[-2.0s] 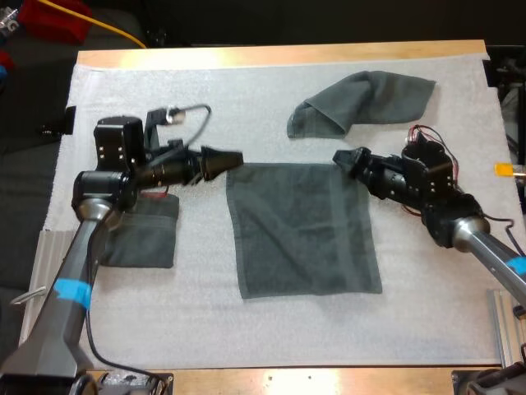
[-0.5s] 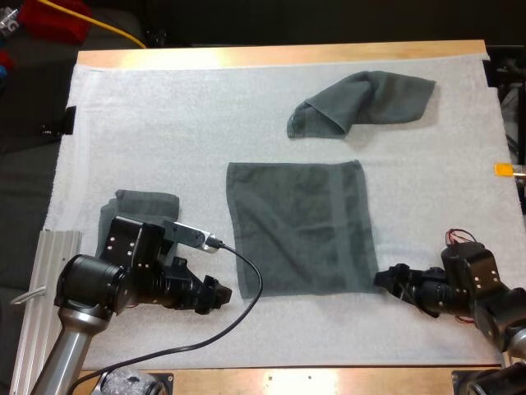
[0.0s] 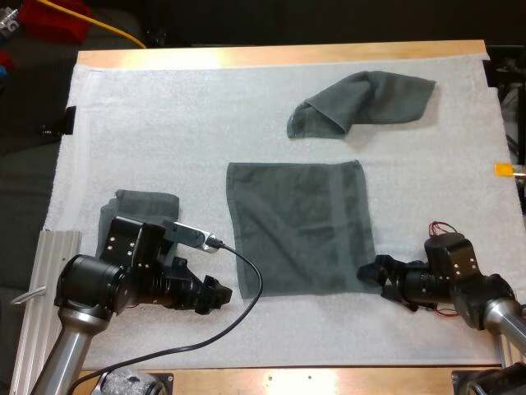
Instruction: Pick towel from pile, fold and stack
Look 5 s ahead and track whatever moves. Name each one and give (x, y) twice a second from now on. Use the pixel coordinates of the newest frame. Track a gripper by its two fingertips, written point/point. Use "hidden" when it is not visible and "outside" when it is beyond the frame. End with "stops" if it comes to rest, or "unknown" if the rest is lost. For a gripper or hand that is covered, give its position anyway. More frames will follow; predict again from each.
dark gray towel: (301, 230) (301, 230) (301, 230) (301, 230) (301, 230) (301, 230) (301, 230) (300, 233) (299, 253) (298, 258) (298, 247)
robot's left gripper: (201, 283)/(233, 287) (201, 283)/(233, 287) (211, 275)/(240, 279) (222, 287)/(248, 278) (239, 293)/(261, 280) (250, 296)/(270, 281) (257, 291)/(264, 286) (251, 299)/(251, 299) (252, 326)/(252, 326) (251, 322)/(251, 322) (244, 280)/(245, 280)
robot's right gripper: (361, 274)/(387, 283) (367, 274)/(381, 280) (376, 276)/(377, 276) (376, 276)/(377, 276) (376, 276)/(377, 276) (376, 276)/(377, 276) (376, 276)/(377, 276) (379, 275)/(380, 275) (377, 302)/(378, 302) (377, 302)/(378, 302) (357, 273)/(358, 274)

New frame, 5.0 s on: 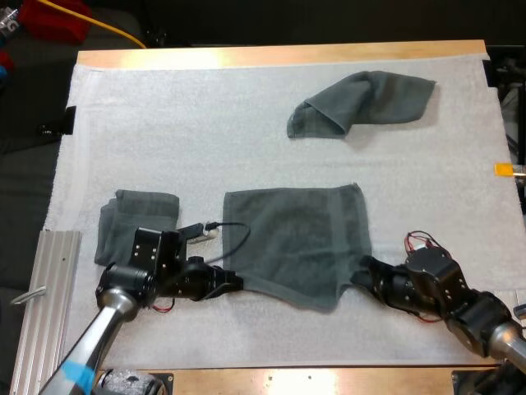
dark gray towel: (298, 247) (296, 239) (296, 231) (296, 224) stops
robot's left gripper: (244, 280)/(245, 280) (252, 255)/(252, 255) (249, 223)/(249, 223) (244, 206)/(244, 206) (242, 206)/(245, 205) (236, 206)/(261, 197) (237, 205)/(261, 199) (227, 216)/(253, 214) (215, 240)/(243, 241) (211, 251)/(238, 253) (213, 252)/(240, 255)
robot's right gripper: (357, 273)/(358, 274) (355, 243)/(355, 244) (362, 221)/(362, 222) (359, 199)/(359, 199) (367, 195)/(367, 195) (359, 184)/(376, 198) (353, 193)/(380, 201) (360, 212)/(392, 216) (368, 230)/(402, 230) (372, 234)/(406, 234) (408, 211)/(441, 216)

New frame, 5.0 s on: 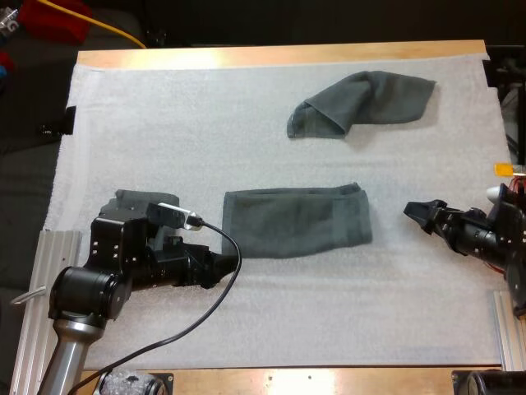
dark gray towel: (295, 221) (295, 221) (295, 221) (295, 221) (295, 221) (295, 221) (294, 221) (294, 223) (303, 223) (334, 224) (354, 222)
robot's right gripper: (408, 211)/(441, 216) (407, 189)/(438, 191) (393, 191)/(420, 190) (382, 204)/(406, 205) (367, 214)/(392, 214) (349, 212)/(375, 214) (331, 214)/(355, 218) (335, 222)/(347, 225) (353, 222)/(354, 222) (388, 220)/(390, 219) (413, 212)/(415, 211)

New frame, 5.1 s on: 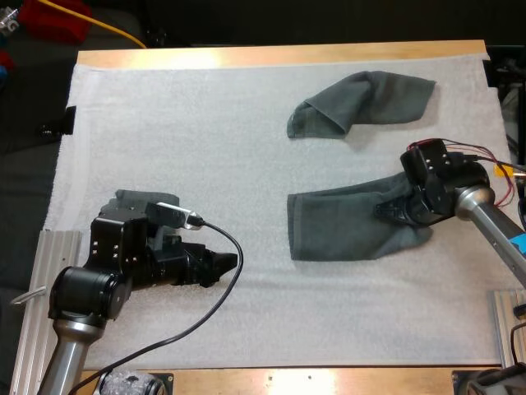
dark gray towel: (358, 221) (347, 222) (337, 223) (331, 224) (329, 225) (327, 227) stops
robot's left gripper: (210, 251)/(238, 253) (210, 246)/(238, 249) (211, 239)/(239, 243) stops
robot's right gripper: (413, 212)/(415, 211) (385, 213)/(387, 213) (343, 216)/(345, 215) (334, 219)/(336, 219) (304, 220)/(332, 219) (294, 220)/(321, 218) (275, 237)/(301, 232) (275, 239)/(302, 234) (300, 220)/(332, 209) (322, 223)/(356, 206) (344, 237)/(380, 218)

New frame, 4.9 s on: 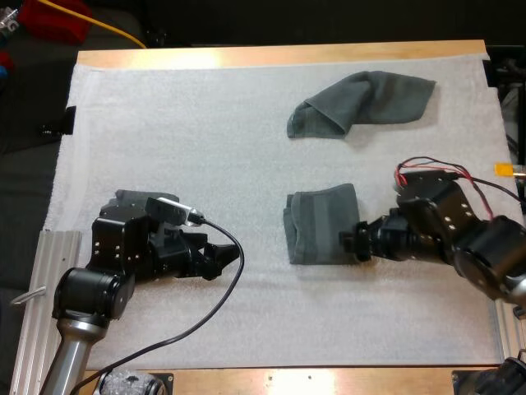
dark gray towel: (324, 225) (324, 225) (324, 225) (324, 225) (324, 226) (327, 226) (331, 226) (316, 226) (250, 219) (176, 215) (147, 214)
robot's left gripper: (212, 240)/(240, 244) (236, 234)/(262, 231) (267, 233)/(293, 224) (281, 232)/(305, 216) (288, 231)/(311, 214) (309, 246)/(336, 232) (329, 244)/(343, 237) (315, 237)/(317, 237) (249, 222)/(252, 222) (176, 217)/(180, 217) (144, 215)/(148, 214)
robot's right gripper: (341, 236)/(376, 218) (348, 238)/(383, 219) (348, 238)/(383, 219) (348, 238)/(383, 219) (349, 240)/(384, 221) stops

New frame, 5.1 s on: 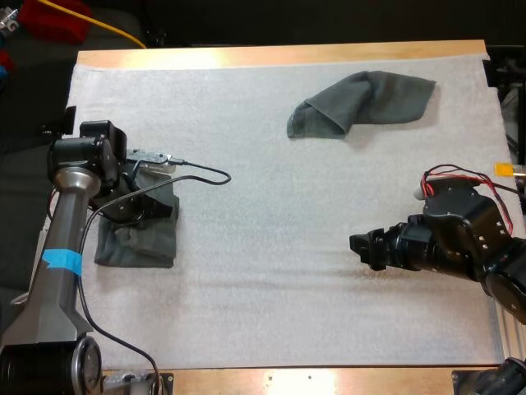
dark gray towel: (143, 214) (141, 217) (135, 220) stops
robot's left gripper: (144, 214)/(148, 214) (134, 217)/(138, 217) (93, 215)/(133, 220) (106, 204)/(146, 204) (142, 194)/(179, 190) (141, 197)/(178, 194) (132, 195)/(171, 194) (101, 191)/(147, 191) (92, 266)/(140, 268) (92, 316)/(142, 321) (116, 299)/(160, 304)
robot's right gripper: (352, 241)/(387, 221) (347, 245)/(380, 224) (328, 239)/(357, 215) (328, 239)/(356, 215) (333, 236)/(363, 212) (431, 190)/(471, 181) (495, 199)/outside (510, 208)/outside (506, 239)/outside (500, 294)/outside (486, 283)/outside

